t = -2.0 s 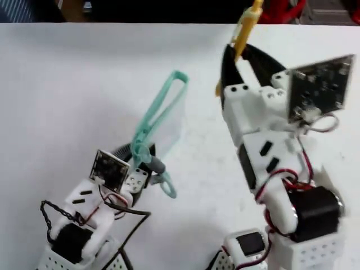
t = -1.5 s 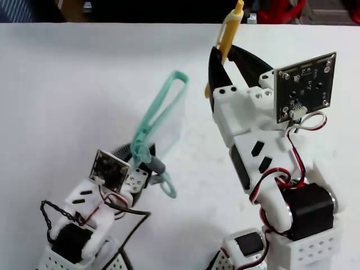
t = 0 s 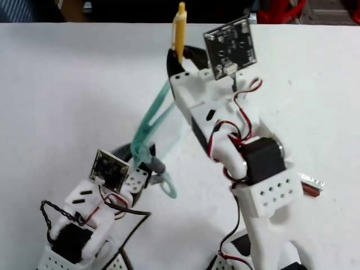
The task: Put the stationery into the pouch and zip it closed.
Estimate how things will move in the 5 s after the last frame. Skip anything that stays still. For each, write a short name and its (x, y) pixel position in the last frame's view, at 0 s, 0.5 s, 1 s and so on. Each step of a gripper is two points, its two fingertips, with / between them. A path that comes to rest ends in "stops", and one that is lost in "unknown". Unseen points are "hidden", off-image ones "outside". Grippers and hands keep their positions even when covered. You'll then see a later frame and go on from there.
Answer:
translucent pouch with teal zipper: (160, 119) (158, 118) (156, 117) (153, 116) (150, 115) stops
yellow pen: (179, 47) (174, 72) (169, 96) (165, 111) (160, 109) stops
left gripper: (142, 142)/(154, 143) (139, 141)/(152, 142) (137, 140)/(150, 141) (134, 140)/(147, 140) (133, 140)/(145, 140) stops
right gripper: (170, 49)/(185, 46) (194, 64)/(215, 62) (218, 79)/(245, 77) (233, 99)/(262, 98) (236, 127)/(260, 125) (236, 132)/(260, 130) stops

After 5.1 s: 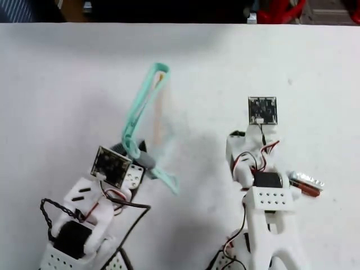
brown and black pen: (283, 179) (283, 179) (283, 179) (283, 179) (283, 179) (283, 179) (283, 179) (284, 179) (283, 179) (279, 165) (268, 157)
right gripper: (236, 132)/(260, 130) (236, 132)/(260, 130) (236, 132)/(260, 130) (247, 146)/(269, 141) (258, 159)/(279, 151) (264, 172)/(283, 156) (269, 183)/(282, 165) (273, 185)/(280, 171) (274, 182)/(281, 171) (269, 167)/(278, 158) (260, 148)/(271, 139)

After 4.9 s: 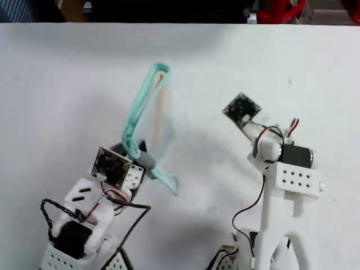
translucent pouch with teal zipper: (150, 115) (153, 115) (154, 116) (155, 116) (156, 117) (156, 118) (156, 118) (160, 120) (156, 118) (155, 118) (156, 120)
yellow pen: (159, 109) (163, 110) (163, 111) (164, 112) (162, 113) (159, 113) (158, 113) (166, 121) (165, 120) (165, 120) (164, 123)
brown and black pen: (268, 157) hidden hidden (154, 43) (155, 43) (149, 42) (147, 47) (156, 69) (156, 82) (154, 77) (159, 87)
teal marker with white cap: hidden hidden hidden (164, 59) (164, 59) (159, 56) (156, 60) (168, 85) (167, 96) (161, 87) (164, 88)
left gripper: (132, 140)/(144, 140) (136, 141)/(147, 141) (137, 141)/(148, 141) (137, 141)/(149, 141) (138, 141)/(156, 145) (139, 141)/(162, 148) (140, 141)/(163, 148) (143, 141)/(163, 148) (139, 143)/(150, 144) stops
right gripper: (260, 159)/(270, 149) (260, 105)/(274, 97) (183, 60)/(203, 55) (144, 36)/(165, 33) (146, 38)/(166, 35) (141, 37)/(160, 34) (140, 44)/(160, 45) (152, 69)/(172, 69) (148, 75)/(170, 71) (146, 73)/(165, 70) (150, 81)/(171, 77)

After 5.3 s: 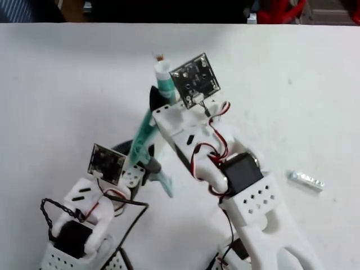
translucent pouch with teal zipper: (157, 122) (156, 121) (156, 120) (156, 118) (156, 117) (153, 116) (151, 115) stops
yellow pen: (164, 124) (164, 124) (164, 126) (164, 128) (163, 129) (162, 130) stops
brown and black pen: (163, 93) hidden hidden hidden (166, 120) (165, 121) stops
teal marker with white cap: (166, 89) (168, 97) (164, 105) (161, 112) (158, 118) (156, 119) (154, 120) stops
left gripper: (137, 140)/(154, 143) (137, 140)/(150, 142) (137, 140)/(150, 142) (137, 140)/(150, 142) (136, 139)/(150, 142) (135, 139)/(147, 141) (133, 139)/(144, 140) stops
right gripper: (153, 86)/(174, 82) (152, 91)/(183, 80) (167, 64)/(196, 58) (181, 38)/(209, 35) (200, 27)/(226, 25) (237, 74)/(259, 67) (273, 121)/(292, 110) (304, 164)/(321, 149) (308, 175)/(324, 160) (305, 181)/(317, 162) (301, 185)/(310, 166)

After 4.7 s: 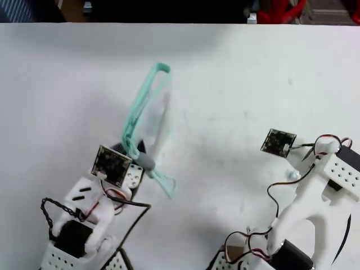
small shiny rectangular eraser: (307, 181) (307, 181) hidden (306, 183) hidden (273, 134) (252, 125) (224, 105) (200, 81) (176, 56) (154, 56)
right gripper: (304, 184)/(313, 163) (301, 186)/(309, 168) (304, 187)/(309, 175) (300, 184)/(306, 173) (285, 170)/(294, 160) (273, 143)/(285, 136) (243, 119)/(258, 113) (212, 98)/(228, 92) (188, 76)/(205, 70) (165, 53)/(182, 49) (143, 54)/(160, 49)

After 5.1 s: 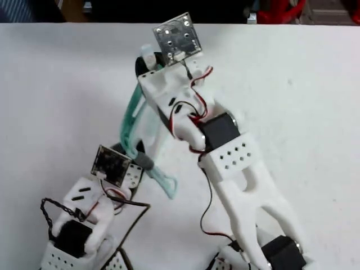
translucent pouch with teal zipper: (146, 114) (143, 115) (145, 113) (147, 113) (157, 114) (153, 114) (149, 114) (145, 113) (143, 112) (147, 110) (152, 111)
yellow pen: (159, 131) hidden hidden hidden (159, 124) hidden hidden hidden hidden hidden hidden
small shiny rectangular eraser: (150, 59) (143, 76) (146, 98) (146, 98) hidden hidden hidden hidden hidden hidden hidden
left gripper: (130, 140)/(141, 140) (127, 139)/(152, 142) (128, 138)/(149, 140) (129, 137)/(147, 140) (134, 137)/(145, 139) (131, 138)/(144, 140) (129, 140)/(143, 140) (126, 137)/(140, 138) (124, 135)/(139, 135) (127, 134)/(140, 135) (130, 134)/(141, 136)
right gripper: (139, 57)/(156, 52) (129, 75)/(159, 64) (163, 80)/(193, 67) (139, 136)/(157, 115) (136, 150)/(144, 136) (143, 140)/(152, 127) (151, 124)/(161, 112) (155, 87)/(166, 77) (158, 63)/(168, 56) (176, 50)/(185, 42) (209, 41)/(218, 34)

